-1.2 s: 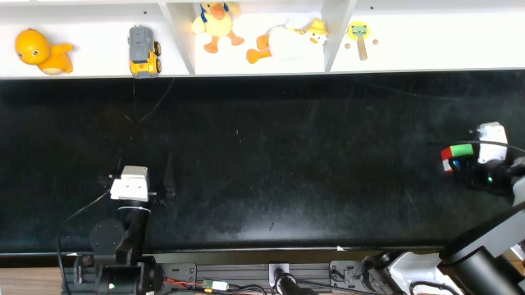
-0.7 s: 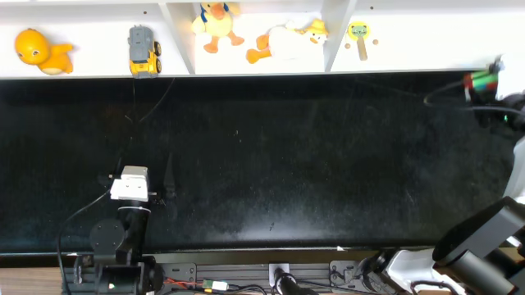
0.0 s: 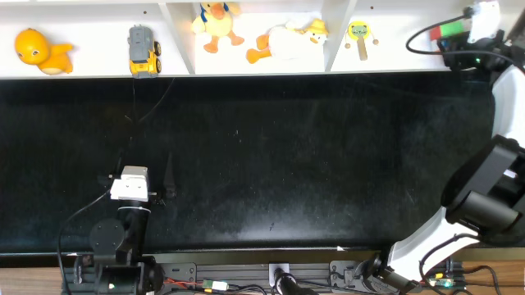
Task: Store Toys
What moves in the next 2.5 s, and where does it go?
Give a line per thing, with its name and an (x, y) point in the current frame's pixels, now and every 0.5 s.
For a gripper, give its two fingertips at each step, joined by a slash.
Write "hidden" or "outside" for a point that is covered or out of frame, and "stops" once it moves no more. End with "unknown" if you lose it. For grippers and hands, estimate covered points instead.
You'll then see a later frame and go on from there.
robot's right gripper: (440, 42)/(461, 36) (432, 46)/(471, 39) (433, 84)/(479, 86) (352, 119)/(396, 116) (362, 142)/(404, 146) (366, 145)/(409, 147)

